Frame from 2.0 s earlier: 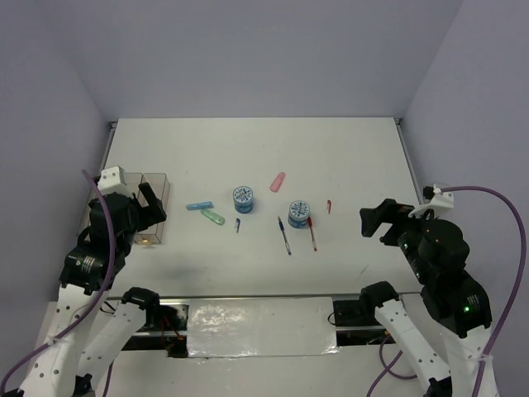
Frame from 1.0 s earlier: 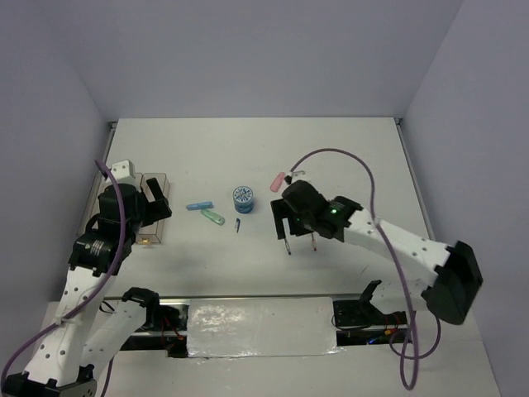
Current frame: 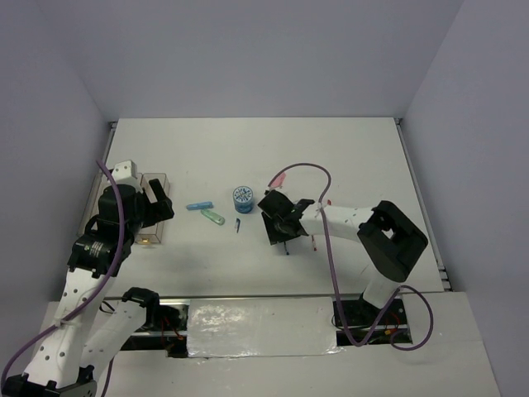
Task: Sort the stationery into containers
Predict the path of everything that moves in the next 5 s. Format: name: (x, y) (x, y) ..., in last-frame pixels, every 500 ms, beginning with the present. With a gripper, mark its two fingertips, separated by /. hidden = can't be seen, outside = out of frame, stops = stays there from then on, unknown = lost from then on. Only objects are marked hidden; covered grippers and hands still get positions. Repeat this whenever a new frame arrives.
blue pen: (283, 236) (283, 236) (292, 220) (315, 226) (319, 227) (320, 227) (320, 228) (307, 235) (277, 243) (253, 250) (250, 239)
blue pen cap: (238, 225) (238, 225) (238, 225) (238, 225) (238, 225) (240, 225) (241, 226) hidden (248, 209) (243, 198) (243, 196)
robot's left gripper: (139, 208)/(169, 200) (139, 208)/(169, 200) (195, 212)/(223, 212) (228, 220)/(249, 222) (228, 219)/(246, 220) (233, 222)/(246, 223) (240, 223)/(243, 223) (248, 218)/(252, 218) (244, 200)/(247, 200) (240, 192)/(242, 192) (239, 190)/(241, 190)
robot's right gripper: (273, 239)/(286, 236) (282, 237)/(282, 237) (288, 224)/(288, 224) (318, 229)/(318, 229) (319, 229)/(319, 229) (320, 230)/(320, 230) (321, 229)/(321, 229) (308, 235)/(308, 235) (278, 247)/(278, 247) (253, 251)/(253, 251) (249, 239)/(249, 239)

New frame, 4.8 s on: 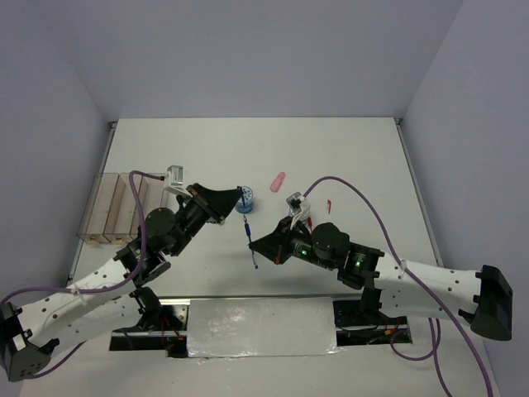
blue pen: (250, 241) (250, 236) (250, 231) (251, 228) (252, 226) (253, 223) (253, 219) (252, 214) (250, 209) (244, 201) (213, 187)
blue pen cap: (242, 196) (243, 197) (244, 198) (246, 201) (247, 201) (247, 199) (246, 195) (244, 190) (242, 186) (237, 178) (210, 165)
robot's left gripper: (239, 191)/(241, 190) (239, 191)/(241, 190) (240, 192)/(242, 192) (243, 195)/(245, 194) (246, 197)/(248, 197) (246, 195)/(248, 195) (246, 193)/(247, 193) (245, 191)/(246, 190) (242, 187)/(244, 186) (223, 193)/(241, 191) (147, 194)/(176, 180)
robot's right gripper: (251, 243)/(251, 243) (250, 235)/(250, 235) (251, 232)/(251, 232) (251, 229)/(251, 229) (253, 227)/(253, 227) (253, 223)/(253, 223) (256, 218)/(256, 218) (253, 214)/(253, 214) (251, 208)/(251, 208) (250, 202)/(250, 202) (213, 181)/(213, 181)

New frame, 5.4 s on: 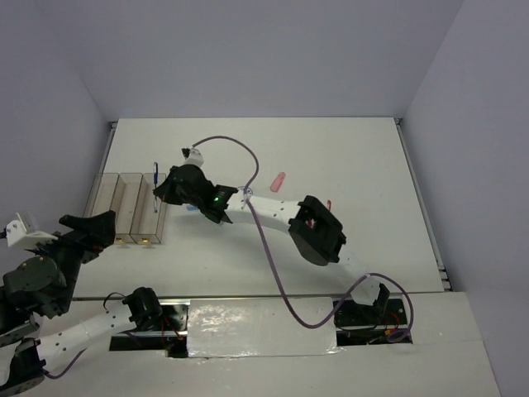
blue pen: (155, 189) (154, 198) (155, 205) stops
blue pen cap: (155, 170) hidden hidden (156, 193) stops
robot's left gripper: (89, 224)/(113, 210) (107, 223)/(136, 212) (106, 223)/(134, 212) (105, 223)/(134, 212) (155, 213)/(186, 207) (234, 231)/(264, 235) (238, 238)/(267, 244) (237, 245)/(266, 251) (234, 247)/(263, 252) (234, 247)/(263, 252) (243, 250)/(270, 258)
robot's right gripper: (156, 190)/(156, 190) (146, 194)/(148, 194) (140, 196)/(154, 200) (163, 168)/(186, 166) (285, 216)/(313, 212) (337, 204)/(356, 210) (326, 207)/(340, 209) (330, 208)/(336, 209) (323, 204)/(336, 206) (332, 205)/(332, 205) (331, 204)/(331, 204)

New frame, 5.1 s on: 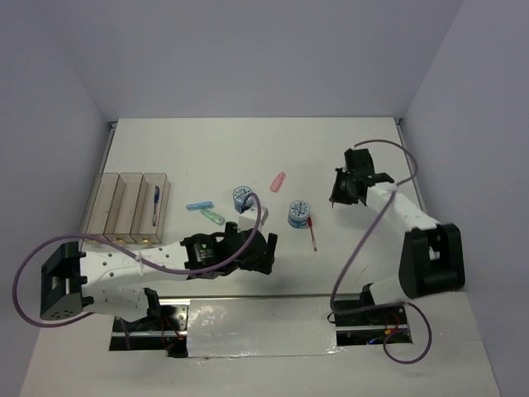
red pen: (312, 232) hidden hidden hidden hidden hidden (288, 249) (286, 244) (285, 239) (284, 234) (285, 233)
red pen cap: (334, 200) (365, 187) (383, 195) (387, 200) (383, 201) (378, 200) (351, 195) (323, 193) (306, 196) (302, 204) (301, 202)
robot's left gripper: (246, 250)/(273, 259) (293, 245)/(319, 250) (299, 244)/(321, 246) (299, 235)/(318, 236) (305, 235)/(311, 236) (303, 247)/(303, 247) (278, 248)/(278, 248) (283, 247)/(283, 247) (281, 244)/(281, 244) (281, 239)/(281, 239) (281, 237)/(281, 237)
robot's right gripper: (333, 199)/(333, 199) (367, 190)/(367, 190) (390, 193)/(390, 193) (387, 201)/(387, 201) (387, 202)/(387, 202) (380, 201)/(380, 201) (341, 195)/(341, 195) (311, 190)/(311, 190) (303, 200)/(303, 200) (302, 204)/(302, 204) (301, 205)/(301, 205)

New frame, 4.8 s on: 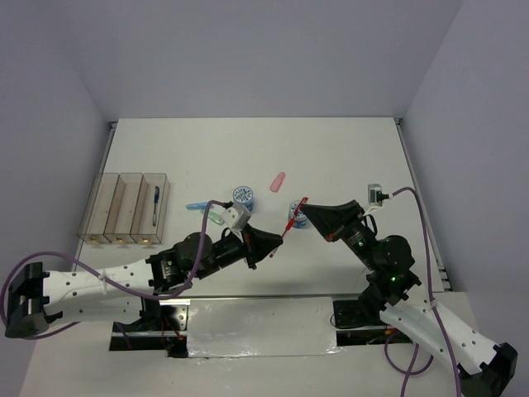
red pen cap: (301, 204) (301, 199) (301, 197) (300, 198) (299, 203) (297, 206) (296, 207) (294, 212) (292, 214) (289, 216) (284, 224)
robot's right gripper: (302, 204)/(302, 204) (301, 204)/(301, 204) (301, 195)/(301, 195) (301, 198)/(301, 198) (300, 203)/(300, 203) (298, 206)/(298, 206) (297, 208)/(297, 208) (293, 214)/(293, 214) (292, 216)/(292, 216) (289, 217)/(289, 217) (285, 219)/(285, 219)

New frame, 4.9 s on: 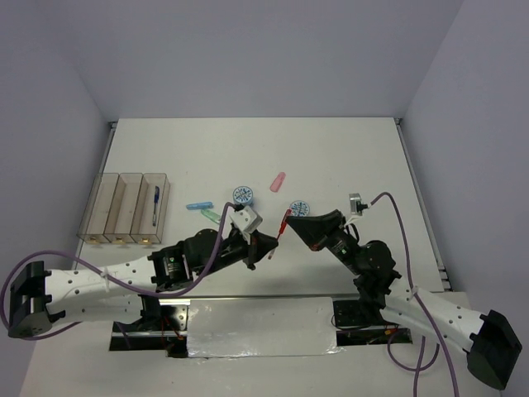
red pen: (279, 236) (270, 279) (260, 323) (251, 366) (250, 371) (250, 371) (250, 371) (250, 371) hidden hidden hidden
red pen cap: (286, 218) (271, 273) (255, 329) (240, 384) (238, 390) (238, 390) (238, 390) (238, 390) hidden hidden hidden
robot's left gripper: (277, 240)/(277, 240) (274, 228)/(274, 228) (224, 206)/(226, 207) (159, 219)/(191, 209) (144, 217)/(174, 206) (135, 215)/(166, 207) stops
robot's right gripper: (286, 219)/(286, 219) (276, 231)/(276, 231) (281, 238)/(286, 236) (251, 323)/(257, 296) (260, 327)/(258, 293) (273, 320)/(267, 285) (275, 335)/(258, 304) (271, 366)/(248, 343) (254, 373)/(240, 358) (255, 374)/(244, 363) (252, 372)/(249, 368)

